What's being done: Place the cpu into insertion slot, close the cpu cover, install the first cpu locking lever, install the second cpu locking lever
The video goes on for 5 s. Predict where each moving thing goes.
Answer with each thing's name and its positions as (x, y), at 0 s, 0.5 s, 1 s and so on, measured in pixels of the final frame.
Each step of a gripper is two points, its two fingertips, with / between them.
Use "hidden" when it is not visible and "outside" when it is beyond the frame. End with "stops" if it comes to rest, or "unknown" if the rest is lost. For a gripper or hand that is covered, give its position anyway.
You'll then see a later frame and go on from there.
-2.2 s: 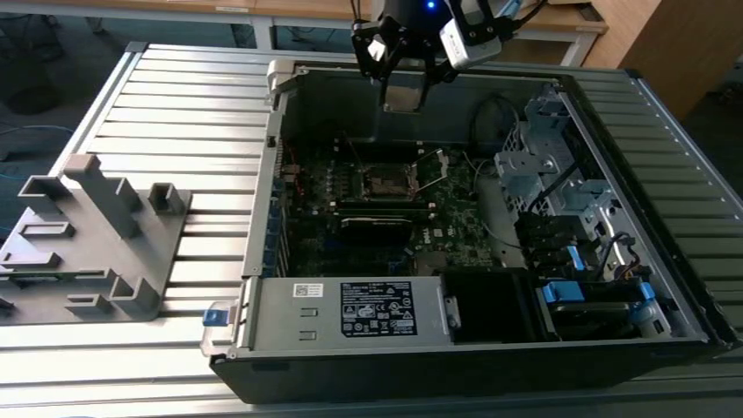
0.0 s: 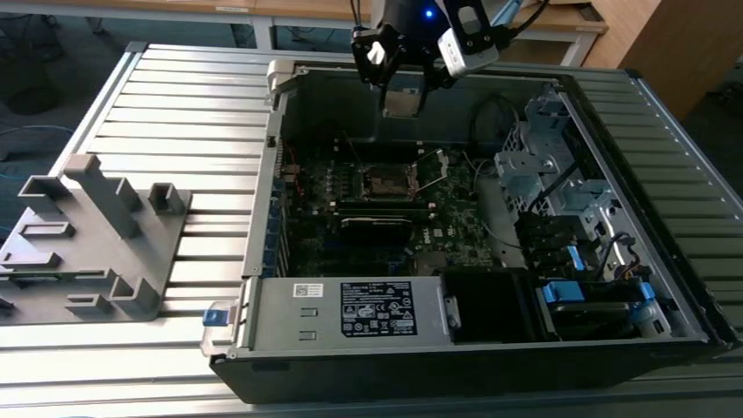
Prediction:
square silver CPU: (401, 104) (401, 105) (401, 106) (401, 107) (401, 108) (401, 109) (401, 109) (400, 110) (400, 112) (399, 115) (398, 119)
gripper: (416, 113)/(385, 112) (416, 113)/(385, 112) (416, 115)/(385, 114) (416, 116)/(385, 115) (416, 117)/(385, 115) (416, 117)/(385, 116) (416, 118)/(384, 117) (415, 118)/(384, 117) (415, 120)/(384, 119) (415, 123)/(384, 122) (414, 128)/(383, 127)

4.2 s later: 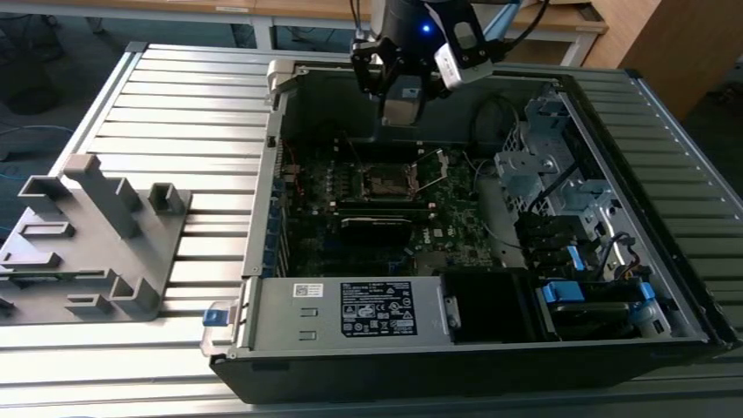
square silver CPU: (399, 113) (399, 117) (398, 121) (397, 125) (397, 128) (397, 130) (397, 133) (396, 136) stops
gripper: (415, 121)/(384, 120) (414, 125)/(384, 124) (413, 130)/(383, 129) (412, 134)/(382, 133) (412, 134)/(382, 133) (413, 136)/(383, 135) (412, 139)/(383, 139) stops

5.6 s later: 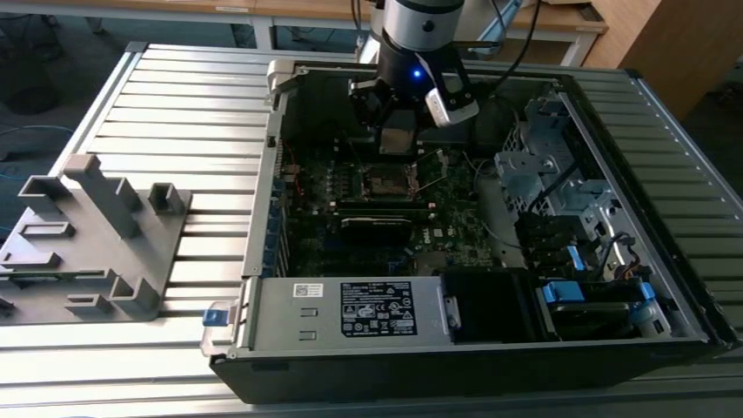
square silver CPU: (396, 142) (396, 144) (395, 146) (395, 149) (395, 151) (395, 153) (395, 155) (396, 157) stops
gripper: (411, 145)/(382, 145) (411, 148)/(382, 148) (410, 151)/(382, 151) (410, 155)/(382, 155) (410, 156)/(382, 157) (410, 157)/(382, 157) (411, 158)/(383, 159) (412, 159)/(384, 160) (411, 161)/(384, 162) stops

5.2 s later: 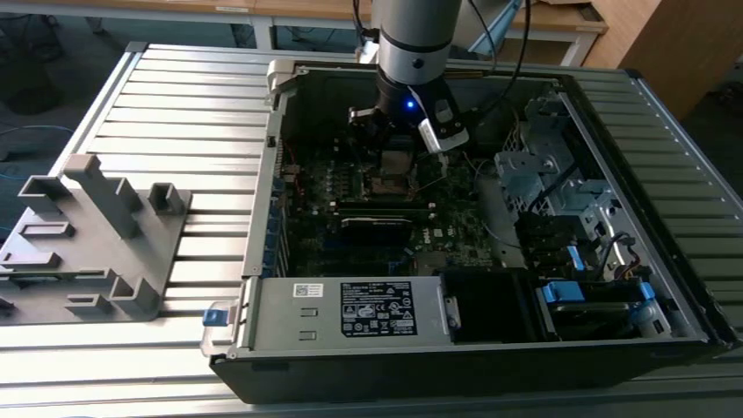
gripper: (411, 165)/(383, 166) (411, 166)/(383, 166) (412, 167)/(384, 165) (413, 169)/(385, 165) (413, 170)/(386, 165) (414, 172)/(388, 164) (415, 173)/(389, 164) (415, 175)/(390, 164) stops

